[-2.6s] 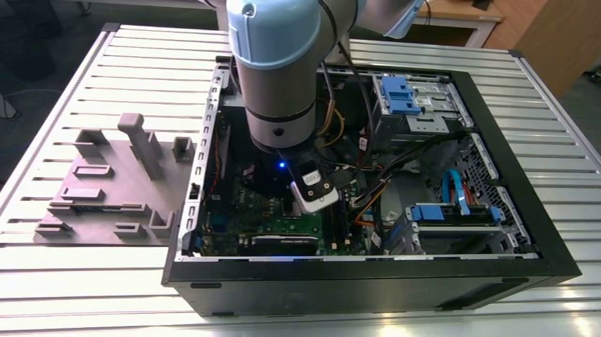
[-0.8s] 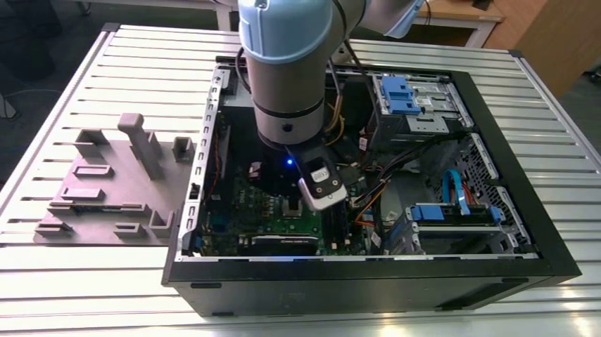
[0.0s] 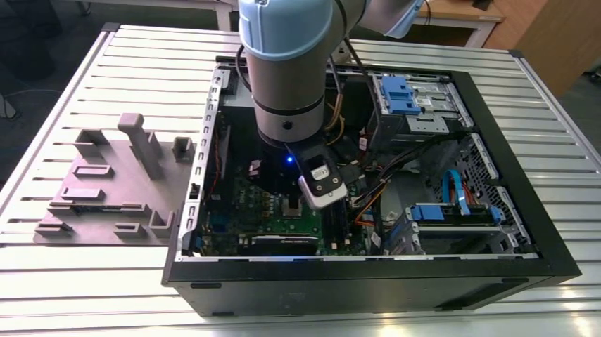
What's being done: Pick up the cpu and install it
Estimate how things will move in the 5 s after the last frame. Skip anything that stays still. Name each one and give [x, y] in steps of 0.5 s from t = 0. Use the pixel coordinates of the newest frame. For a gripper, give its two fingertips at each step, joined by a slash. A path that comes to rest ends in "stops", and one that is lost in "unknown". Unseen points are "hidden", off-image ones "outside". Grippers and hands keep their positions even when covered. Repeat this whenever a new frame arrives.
gripper: [299, 207]/[299, 207] [299, 207]/[299, 207] [299, 207]/[299, 207] [301, 207]/[301, 207] [305, 207]/[305, 207] [310, 207]/[310, 207] [313, 207]/[312, 207] stops

